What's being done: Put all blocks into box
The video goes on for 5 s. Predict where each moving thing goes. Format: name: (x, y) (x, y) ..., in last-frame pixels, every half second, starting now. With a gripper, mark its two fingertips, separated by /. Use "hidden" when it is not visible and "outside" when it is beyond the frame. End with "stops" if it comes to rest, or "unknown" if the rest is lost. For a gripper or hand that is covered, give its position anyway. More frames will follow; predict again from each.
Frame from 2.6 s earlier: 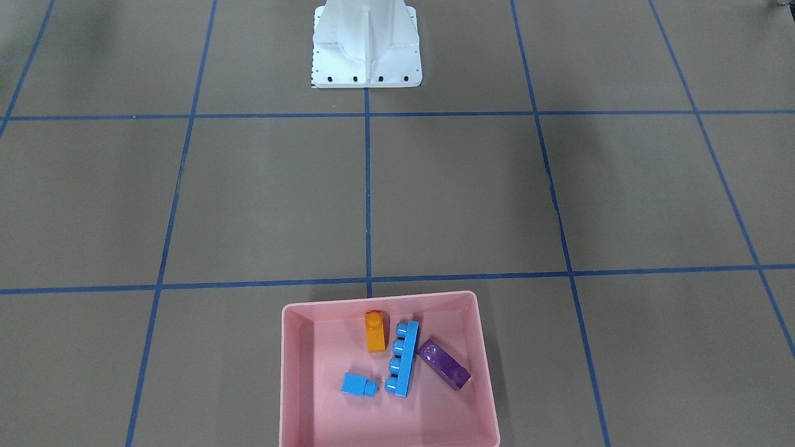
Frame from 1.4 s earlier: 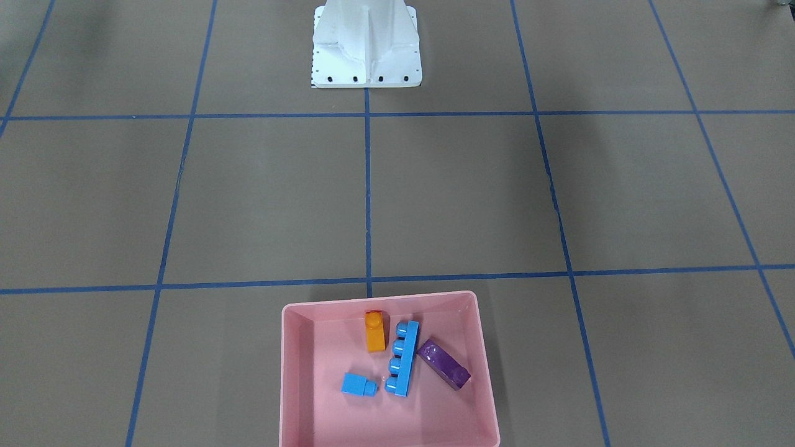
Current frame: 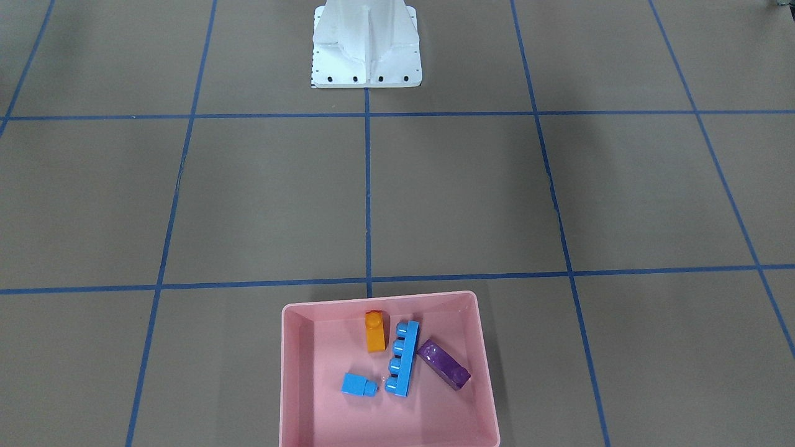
green block: hidden hidden hidden hidden hidden hidden hidden (234, 281) (267, 299) (328, 333) (381, 369)
robot's right gripper: outside outside outside outside outside outside outside (162, 261)/(140, 268) (314, 296)/(290, 299) (375, 334)/(352, 336) (387, 339)/(361, 341)

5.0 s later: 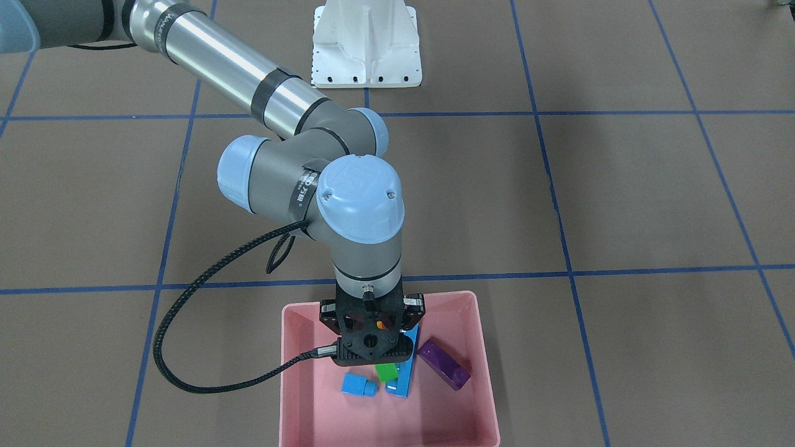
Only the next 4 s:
green block: (384, 364) (374, 384) stops
robot's right gripper: (387, 339)/(363, 341) (377, 333)/(318, 337) (305, 320)/(239, 329) (172, 295)/(105, 310) (30, 228)/outside outside outside stops

